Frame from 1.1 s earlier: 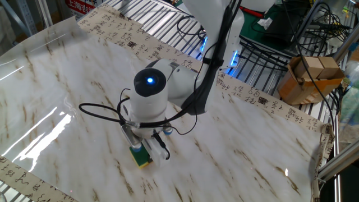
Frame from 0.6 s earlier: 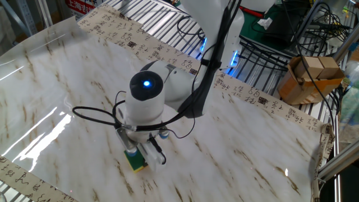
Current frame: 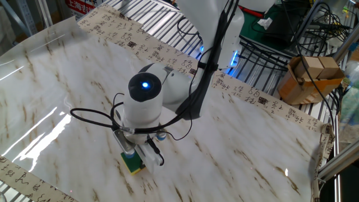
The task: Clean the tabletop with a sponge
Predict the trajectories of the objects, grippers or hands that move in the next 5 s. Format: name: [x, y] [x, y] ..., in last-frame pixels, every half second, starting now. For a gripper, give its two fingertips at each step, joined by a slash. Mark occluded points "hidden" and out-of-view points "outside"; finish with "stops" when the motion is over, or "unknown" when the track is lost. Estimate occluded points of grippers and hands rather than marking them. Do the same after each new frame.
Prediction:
green and yellow sponge: [132, 161] [133, 163] [135, 164] [141, 166] [147, 166] [149, 163] [144, 157] [140, 153] [135, 151] [137, 152] [142, 157]
gripper: [133, 151]/[142, 165] [133, 153]/[142, 167] [134, 154]/[143, 168] [140, 155]/[148, 170] [146, 157]/[154, 172] [151, 156]/[159, 171] [148, 149]/[157, 164] [137, 143]/[146, 156] [132, 140]/[142, 153] [134, 142]/[143, 155] [140, 147]/[149, 161]

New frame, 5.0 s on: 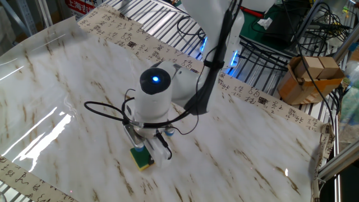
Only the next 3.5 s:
green and yellow sponge: [142, 157] [145, 158] [148, 159] [149, 153] [150, 145] [147, 144] [141, 143] [138, 142]
gripper: [141, 148]/[150, 161] [144, 151]/[152, 165] [149, 152]/[156, 166] [150, 143]/[158, 158] [150, 135]/[159, 149] [148, 135]/[158, 149] [140, 133]/[150, 146] [137, 133]/[148, 145]

